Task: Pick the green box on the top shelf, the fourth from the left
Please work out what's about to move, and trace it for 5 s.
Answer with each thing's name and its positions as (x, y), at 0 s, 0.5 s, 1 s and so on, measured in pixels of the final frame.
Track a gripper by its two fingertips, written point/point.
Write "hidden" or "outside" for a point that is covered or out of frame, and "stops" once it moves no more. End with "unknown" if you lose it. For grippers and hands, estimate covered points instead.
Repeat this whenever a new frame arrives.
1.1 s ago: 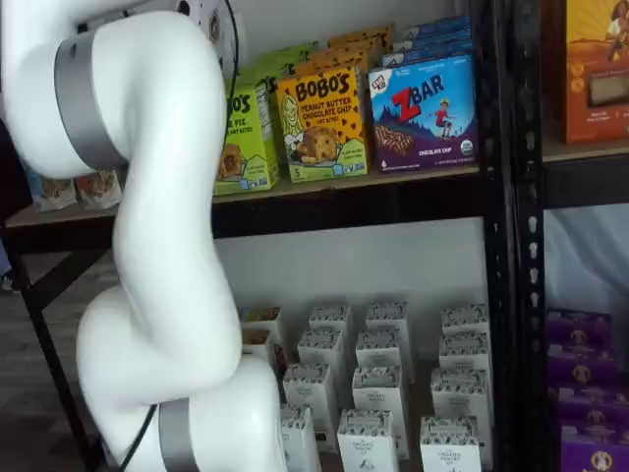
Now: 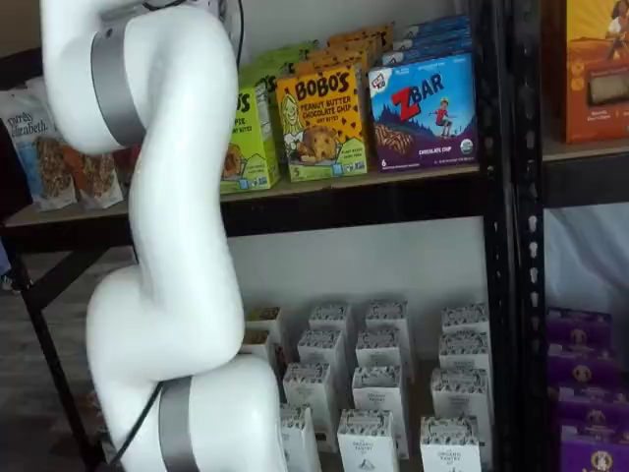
robot gripper: (202, 97)/(224, 95) (207, 100)/(229, 98) (211, 106)/(233, 103) (215, 113)/(236, 110) (218, 122)/(239, 118) (220, 128)/(241, 124) (221, 129)/(241, 125) (224, 129)/(237, 126) (225, 129)/(236, 126) (224, 126)/(235, 123) (223, 124)/(234, 121)

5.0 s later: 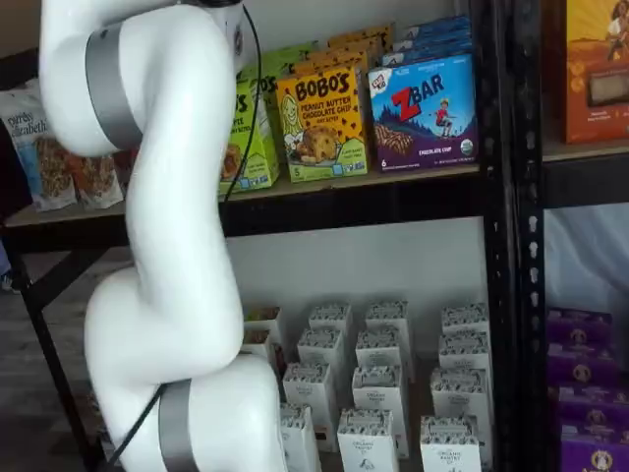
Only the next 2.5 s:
green Bobo's apple pie box: (237, 136) (236, 133) (233, 132) (228, 132) (223, 142) (229, 157)
robot gripper: (223, 124)/(234, 121) (221, 121)/(232, 118) (217, 118)/(229, 115) (213, 117)/(224, 114) (211, 127)/(223, 124) (217, 145)/(228, 141)

